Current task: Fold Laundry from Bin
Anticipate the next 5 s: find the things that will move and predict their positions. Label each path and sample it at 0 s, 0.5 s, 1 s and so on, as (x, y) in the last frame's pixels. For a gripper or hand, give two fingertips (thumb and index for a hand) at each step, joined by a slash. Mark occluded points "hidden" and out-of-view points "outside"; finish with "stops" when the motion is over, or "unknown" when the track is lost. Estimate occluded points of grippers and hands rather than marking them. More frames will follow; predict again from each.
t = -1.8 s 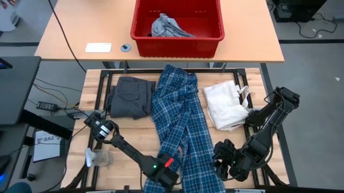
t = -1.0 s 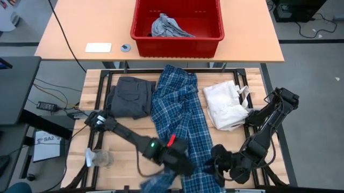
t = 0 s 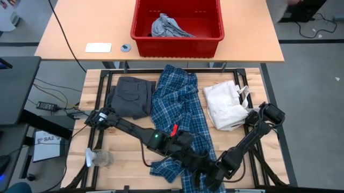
robot's left gripper: (195, 153)/(195, 153) (188, 151)/(189, 153) (184, 147)/(186, 151) (184, 147)/(187, 151) (176, 162)/(178, 166) (186, 176)/(187, 182) (188, 175)/(190, 181) (192, 165)/(194, 171) (193, 163)/(194, 164) (184, 168)/(184, 168) outside
robot's right gripper: (183, 166)/(186, 161) (184, 172)/(184, 172) outside outside outside (217, 174)/(217, 174) (212, 155)/(212, 155) (207, 145)/(207, 145) (205, 141)/(205, 141) (213, 150)/(213, 150) (240, 182)/(240, 182)

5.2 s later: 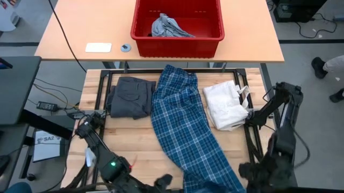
robot's left gripper: outside outside outside outside (178, 169)/(179, 171) (172, 116)/(172, 118) (174, 83)/(175, 85) (174, 85)/(175, 87) (160, 78)/(161, 79) (167, 69)/(167, 69) (167, 67)/(168, 68)
robot's right gripper: outside outside outside outside outside/(233, 191) (197, 143)/(200, 138) (192, 119)/(194, 115) (188, 95)/(190, 92) (186, 95)/(189, 92) (198, 82)/(202, 80) (189, 76)/(194, 73)

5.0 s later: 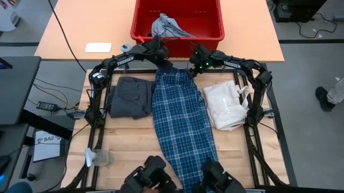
blue plaid pants: (185, 129) (185, 129) (186, 129) (185, 123) (183, 115) (184, 115) (185, 118) stops
hand on the left: (159, 190)/(156, 183) (155, 187)/(149, 179) (151, 183)/(145, 176) (142, 181)/(137, 172) (132, 178)/(126, 168) (133, 176)/(126, 167) (135, 177)/(127, 167) outside outside outside outside
hand on the right: outside (203, 190)/(210, 180) (205, 189)/(211, 180) (207, 185)/(214, 174) (210, 178)/(220, 162) (218, 173)/(230, 154) (224, 174)/(237, 154) outside outside outside outside
robot's left gripper: (169, 67)/(170, 67) (155, 70)/(161, 72) (161, 69)/(164, 71) (160, 61)/(160, 61) (147, 44)/(147, 44) (146, 42)/(147, 42) (143, 43)/(150, 47) (152, 65)/(157, 71) (164, 109)/(171, 115) (169, 160)/(176, 164) (175, 171)/(183, 176)
robot's right gripper: (189, 75)/(194, 73) (186, 79)/(192, 76) (185, 81)/(187, 80) (184, 64)/(184, 64) (188, 50)/(189, 48) (192, 50)/(197, 42) (199, 48)/(206, 41) (194, 72)/(200, 68) (199, 112)/(203, 107) (202, 141)/(204, 134) (200, 151)/(203, 145)

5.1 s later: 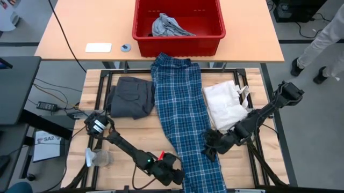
robot's left gripper: (177, 171)/(183, 175) (181, 174)/(184, 177) (184, 186)/(184, 186) outside outside (182, 160)/(185, 163) (177, 138)/(181, 141) (178, 121)/(181, 124) (179, 154)/(182, 158) (174, 167)/(180, 172) (179, 171)/(187, 175)
robot's right gripper: (201, 153)/(204, 147) (204, 159)/(207, 154) (198, 161)/(200, 157) (198, 160)/(200, 156) (203, 172)/(204, 168) (203, 147)/(203, 147) (205, 135)/(205, 135) (209, 123)/(210, 123) (213, 143)/(215, 140) (217, 166)/(220, 164) (218, 177)/(223, 172)

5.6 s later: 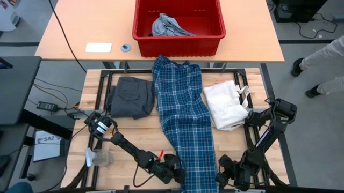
blue plaid pants: (185, 123) (185, 123) (185, 123) (184, 122) (183, 121) (182, 119) (181, 115) (178, 103) (176, 98) stops
robot's left gripper: (181, 174)/(186, 176) (184, 169)/(187, 171) (190, 167)/(190, 167) (188, 187)/(189, 187) (194, 178)/(194, 178) (189, 160)/(189, 160) (176, 130)/(176, 130) (168, 101)/(168, 101) (163, 81)/(165, 82) (164, 83)/(166, 85) (161, 78)/(168, 86)
robot's right gripper: (215, 180)/(221, 175) (213, 179)/(216, 176) (209, 176)/(209, 176) (220, 186)/(220, 186) (220, 172)/(220, 172) (215, 155)/(215, 155) (202, 131)/(202, 131) (197, 108)/(197, 108) (193, 91)/(194, 91) (194, 101)/(196, 98) (197, 110)/(201, 105)

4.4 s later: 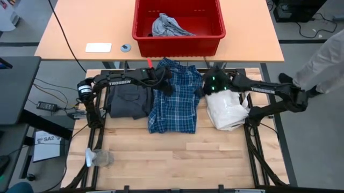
blue plaid pants: (176, 98) (175, 98) (174, 95) (174, 95) (174, 95) (175, 95) (176, 95) (180, 109) (183, 121) (183, 124) (183, 124)
robot's left gripper: (163, 83)/(165, 85) (163, 82)/(168, 89) (160, 76)/(166, 88) (164, 106)/(169, 118) (153, 122)/(159, 134) (148, 124)/(155, 134) (151, 120)/(155, 125) (153, 140)/(153, 140) (154, 164)/(156, 167) (166, 167)/(171, 172) (170, 168)/(172, 171)
robot's right gripper: (193, 94)/(196, 93) (195, 112)/(197, 107) (199, 119)/(201, 113) (201, 130)/(203, 124) (197, 135)/(197, 129) (189, 128)/(190, 123) (190, 128)/(191, 125) (209, 142)/(209, 141) (212, 152)/(212, 152) (207, 158)/(207, 157) (205, 156)/(205, 155)

